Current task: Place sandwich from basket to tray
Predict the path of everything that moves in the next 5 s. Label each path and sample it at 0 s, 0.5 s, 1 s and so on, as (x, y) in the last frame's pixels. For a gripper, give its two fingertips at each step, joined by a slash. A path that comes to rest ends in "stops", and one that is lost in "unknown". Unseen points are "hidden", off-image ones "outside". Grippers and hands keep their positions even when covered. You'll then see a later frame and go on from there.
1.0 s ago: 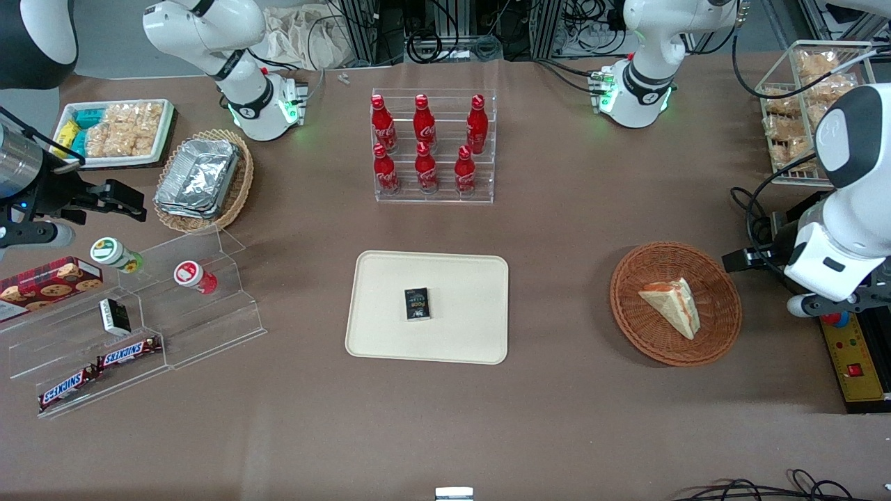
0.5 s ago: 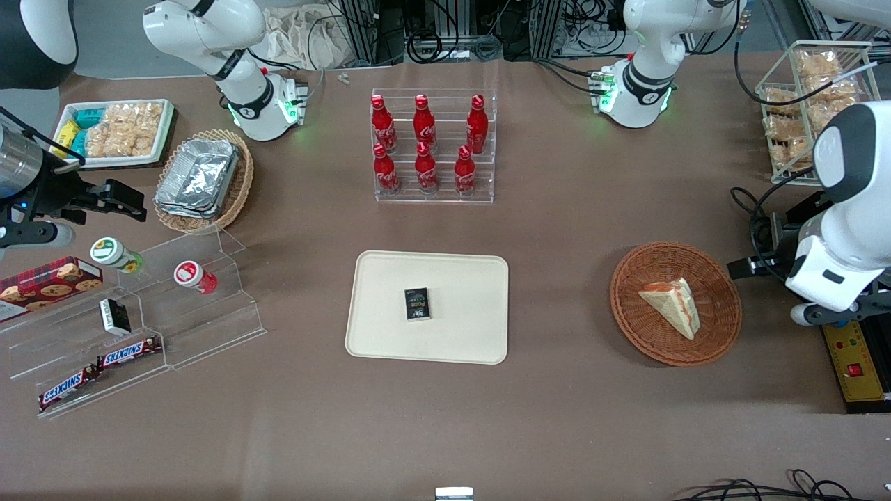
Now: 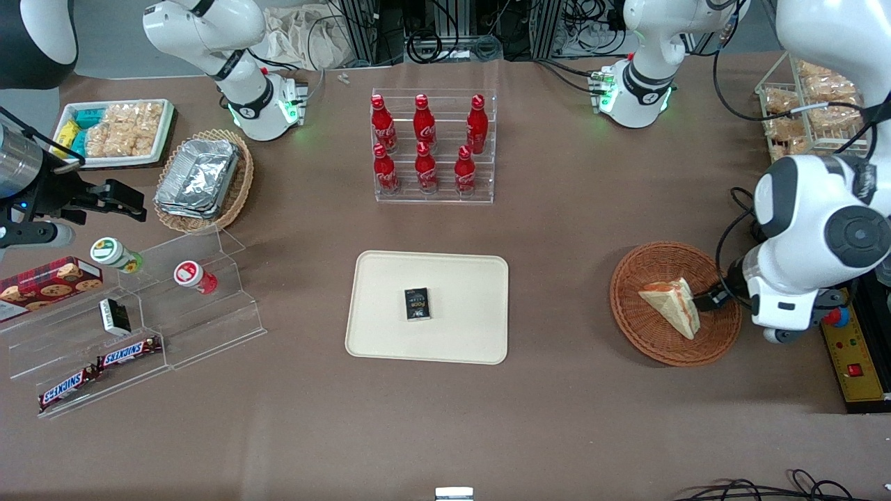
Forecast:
triangular wrapped sandwich: (672, 305) (672, 305) (672, 305) (672, 305) (674, 305) (688, 306) hidden hidden hidden hidden (491, 317)
gripper: (706, 306)/(740, 279) (687, 320)/(716, 293) (679, 321)/(707, 294) (671, 317)/(698, 290) (673, 310)/(688, 294) (698, 306)/(707, 298) (615, 298)/(624, 296) (514, 307)/(523, 307) (493, 309)/(501, 310) (485, 312)/(520, 313) (592, 306)/(641, 294)

